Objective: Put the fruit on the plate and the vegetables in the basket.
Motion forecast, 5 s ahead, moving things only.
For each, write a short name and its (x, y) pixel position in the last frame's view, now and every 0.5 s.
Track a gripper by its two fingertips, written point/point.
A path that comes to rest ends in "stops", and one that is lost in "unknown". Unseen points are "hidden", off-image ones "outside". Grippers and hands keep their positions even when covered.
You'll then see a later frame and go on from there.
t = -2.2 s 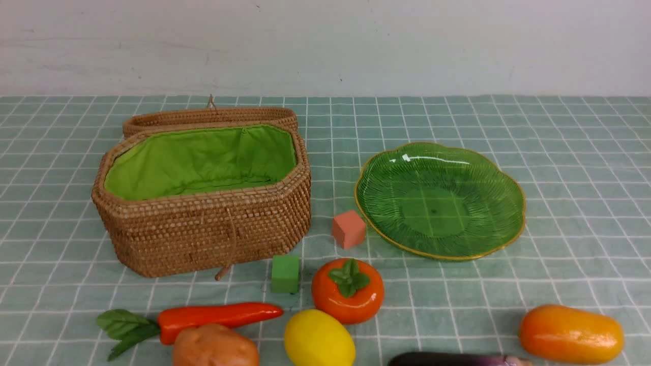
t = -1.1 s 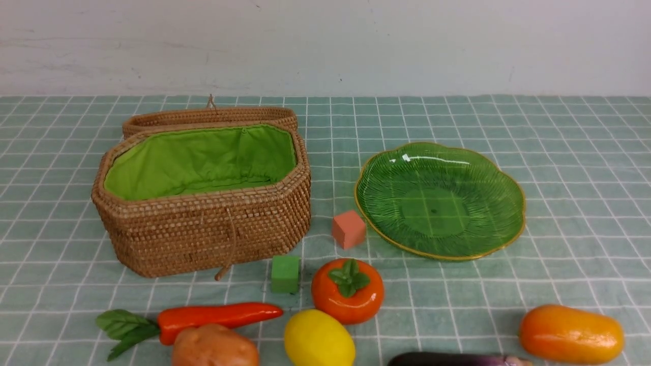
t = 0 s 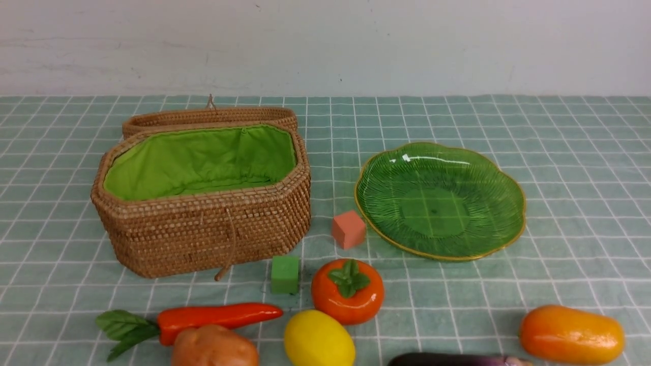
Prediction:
brown potato: (216, 351) (216, 351) (216, 351) (216, 351) (216, 351) (217, 352) (219, 353) (218, 354) (213, 357) (200, 303) (179, 193)
robot's left gripper: outside outside (49, 351)/(76, 347) (177, 327)/(216, 354) (154, 355)/(217, 340) (160, 349)/(213, 305) (175, 365)/(226, 326) outside/(249, 347) outside outside/(241, 358) (116, 159)/(164, 123)

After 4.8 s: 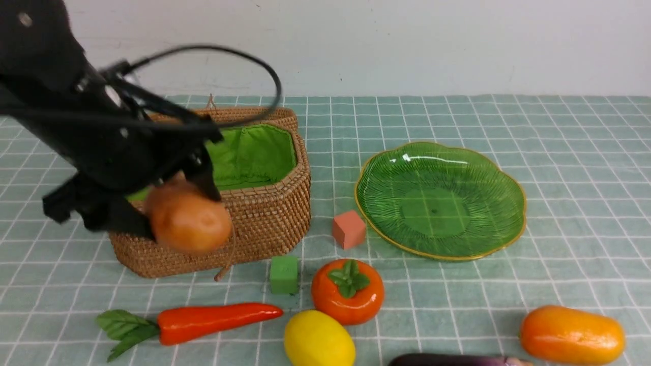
brown potato: (187, 217) (167, 159) (185, 189) (204, 196) hidden hidden hidden hidden hidden hidden hidden
carrot with green leaves: (193, 322) (193, 322) (193, 322) (193, 322) (193, 322) (193, 322) (184, 307) (179, 176) (174, 133) (197, 171) (209, 189)
robot's left gripper: (155, 233)/(210, 202) (147, 175)/(187, 142) (145, 172)/(195, 139) (131, 239)/(175, 248) (173, 280)/(197, 312) (179, 312)/(200, 342) (173, 325)/(185, 343) (166, 144)/(180, 164) (170, 122)/(184, 142) (159, 133)/(187, 170) outside

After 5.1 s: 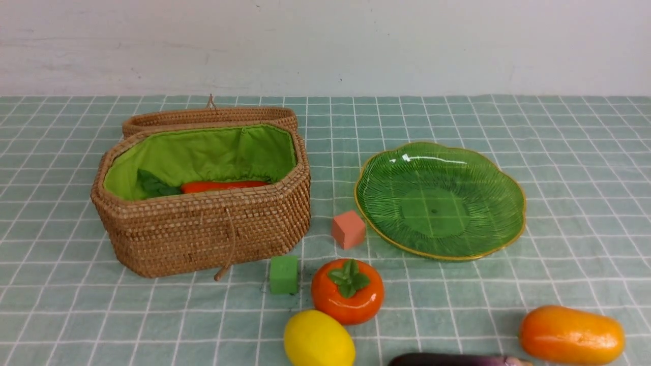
robot's right gripper: outside outside outside outside outside outside outside outside outside (585, 351)/(599, 334) outside

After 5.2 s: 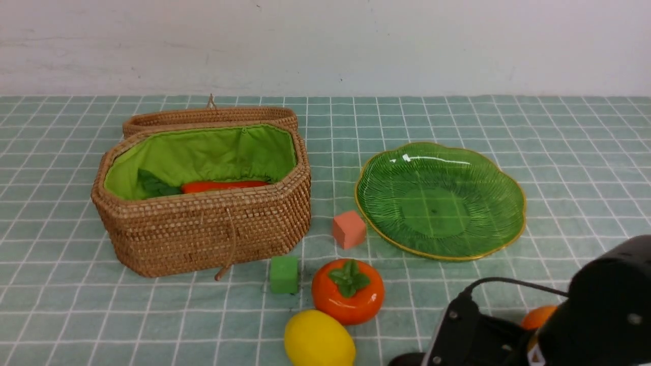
white radish with leaves: hidden (361, 354) (277, 243) (200, 127) (204, 142) (224, 171) stops
purple eggplant: (458, 363) (458, 363) (458, 363) (458, 363) (458, 363) (458, 363) (458, 363) (427, 300) (282, 96) hidden hidden
robot's right gripper: outside outside (293, 250)/(307, 204) (215, 175)/(236, 140) (199, 154)/(230, 118) (313, 126)/(337, 86) outside/(416, 324) (426, 360)/(419, 323) (223, 58)/(250, 33) (192, 131)/(226, 91) (169, 237)/(187, 186)

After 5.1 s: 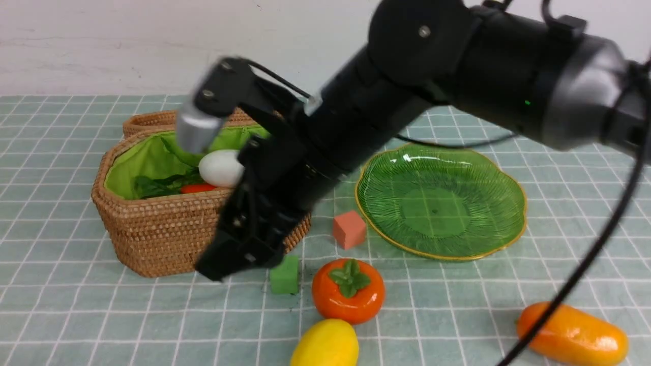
yellow lemon: (324, 350) (324, 350) (324, 350) (321, 351) (325, 346) (363, 294) (400, 241) (430, 198) (430, 192) (433, 192) (434, 199)
red-orange persimmon: (348, 291) (348, 291) (348, 291) (348, 291) hidden hidden hidden (348, 291) (348, 291) (341, 295) (377, 208)
robot's right gripper: (204, 270)/(226, 222) (304, 314)/(363, 319) (292, 334)/(349, 352) (290, 352)/(344, 364) (275, 354)/(329, 348) (374, 174)/(419, 178) (410, 182)/(451, 180) (421, 193)/(470, 189) (363, 269)/(403, 264) (338, 300)/(373, 299) (352, 260)/(381, 258)

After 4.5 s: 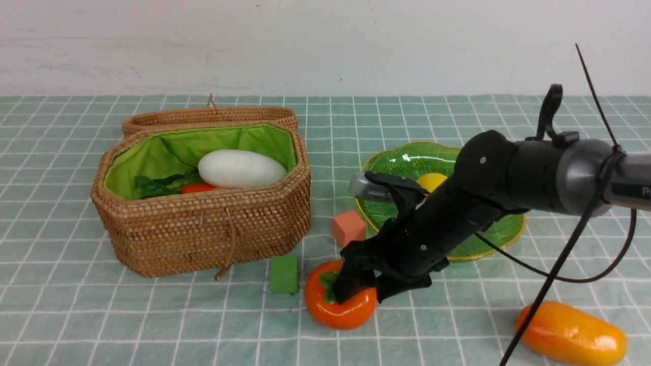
yellow lemon: (433, 192) (434, 199) (437, 200) (445, 189) (449, 172) (449, 166) (452, 166) (450, 166) (444, 163) stops
red-orange persimmon: (341, 295) (377, 208) (397, 194) (408, 212) (417, 211) (415, 213) stops
orange mango: (572, 333) (572, 333) (572, 333) (572, 333) (572, 333) (572, 333) (546, 278) (502, 193) (468, 197) (465, 206) (468, 206)
robot's right gripper: (338, 300)/(373, 299) (352, 260)/(381, 258) (408, 185)/(436, 194) (429, 197)/(471, 206) (573, 275)/(614, 252) (570, 347)/(605, 310) (555, 341)/(580, 310) (483, 185)/(518, 168) (464, 213)/(504, 199) (570, 188)/(571, 188) outside

